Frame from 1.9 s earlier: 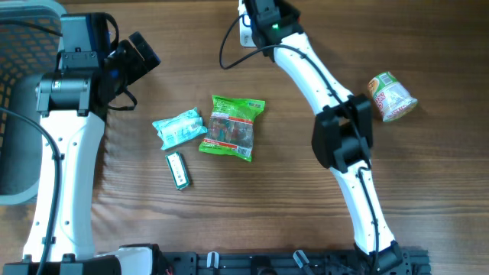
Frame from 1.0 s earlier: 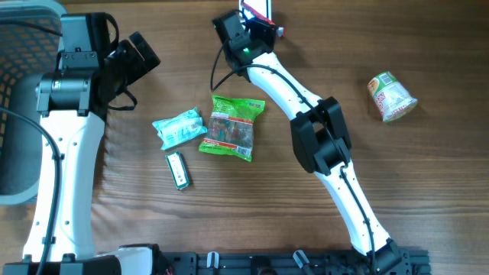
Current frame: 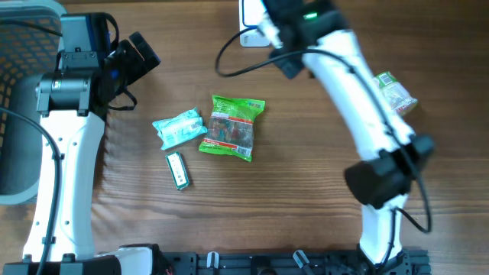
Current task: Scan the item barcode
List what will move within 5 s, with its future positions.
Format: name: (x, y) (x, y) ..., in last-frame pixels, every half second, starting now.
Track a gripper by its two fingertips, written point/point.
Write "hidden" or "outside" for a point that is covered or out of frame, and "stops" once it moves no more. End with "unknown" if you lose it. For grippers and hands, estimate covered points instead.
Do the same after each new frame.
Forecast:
green snack bag: (231, 127) (231, 127) (231, 127) (231, 127) (231, 127) (231, 127) (233, 126) (238, 125) (239, 126) (247, 127) (255, 129)
robot's right gripper: (300, 61)/(300, 61) (341, 108)/(342, 108) (333, 120)/(353, 116) (330, 115)/(330, 115) (336, 111)/(338, 111) (262, 99)/(277, 99) (240, 123)/(244, 122) (220, 109)/(249, 102) (239, 110)/(267, 106) (250, 116)/(250, 116) (273, 114)/(273, 114)

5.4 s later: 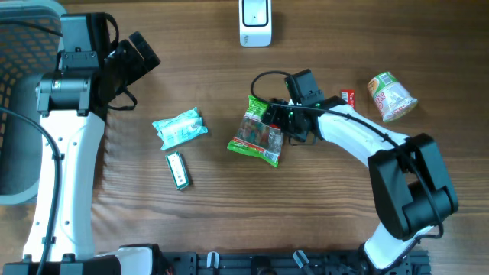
green snack bag: (261, 131) (261, 130) (268, 126) (279, 119) (283, 120) (287, 120) (294, 120) (284, 101) (258, 45) (236, 6) hidden
robot's right gripper: (263, 116)/(286, 127) (267, 124)/(273, 126) (281, 111)/(282, 111) (285, 106)/(285, 106) (291, 103)/(291, 103) (298, 112)/(298, 112) (298, 116)/(298, 116) (282, 107)/(282, 107) (248, 19)/(248, 19) outside outside

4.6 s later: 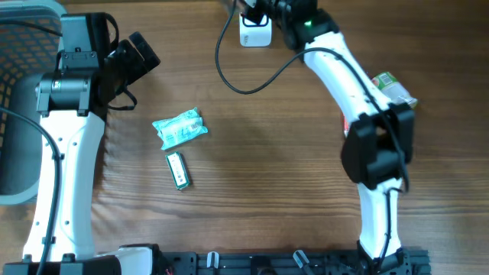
green snack bag: (233, 2) hidden hidden (243, 2) (237, 0) (241, 4) (240, 6) (240, 6) hidden hidden (258, 4)

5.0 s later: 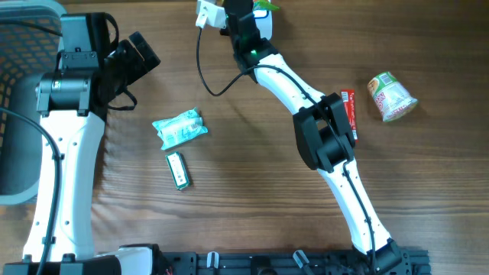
green snack bag: (258, 4) (260, 5) (289, 37) (320, 73) (352, 108) stops
robot's right gripper: outside outside outside (339, 82)/(341, 82) (330, 88)/(357, 82) (340, 92)/(341, 92) (346, 103)/(360, 101) (262, 68)/(280, 63) (174, 126)/(197, 113) (195, 131)/(205, 126) (206, 114)/(216, 111)

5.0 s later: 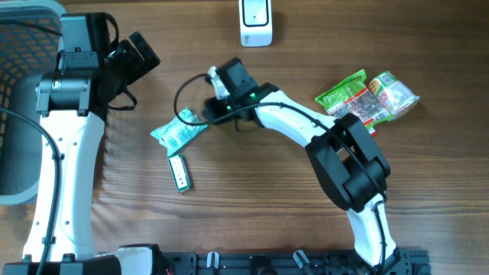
light teal tissue pack: (179, 131) (189, 129) (215, 122) (225, 120) (235, 118) (244, 119) (248, 128) (249, 129) (251, 129) (265, 120) (270, 120)
robot's right gripper: (202, 113)/(213, 109) (161, 125)/(172, 117) (207, 118)/(215, 115) (247, 117)/(266, 110) (246, 103)/(264, 93) (243, 119)/(252, 114) (246, 130)/(262, 125) (254, 116)/(272, 112) (255, 128)/(256, 128) (271, 110)/(272, 110) (285, 117)/(287, 117)

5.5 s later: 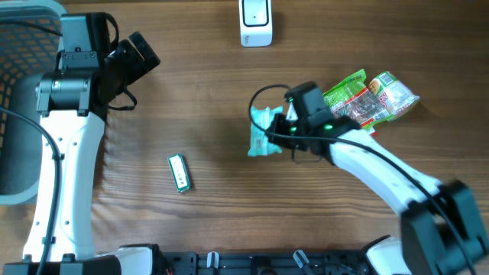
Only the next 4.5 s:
light teal tissue pack: (265, 131) (258, 144) (258, 144) (260, 141) (271, 134) (281, 79) hidden hidden (256, 6) (247, 10)
robot's right gripper: (267, 134)/(268, 134) (254, 132)/(274, 135) (258, 133)/(276, 134) (262, 129)/(263, 129) (272, 120)/(273, 120) (281, 44)/(283, 43) outside outside (243, 5)/(243, 4) (239, 13)/(240, 13)

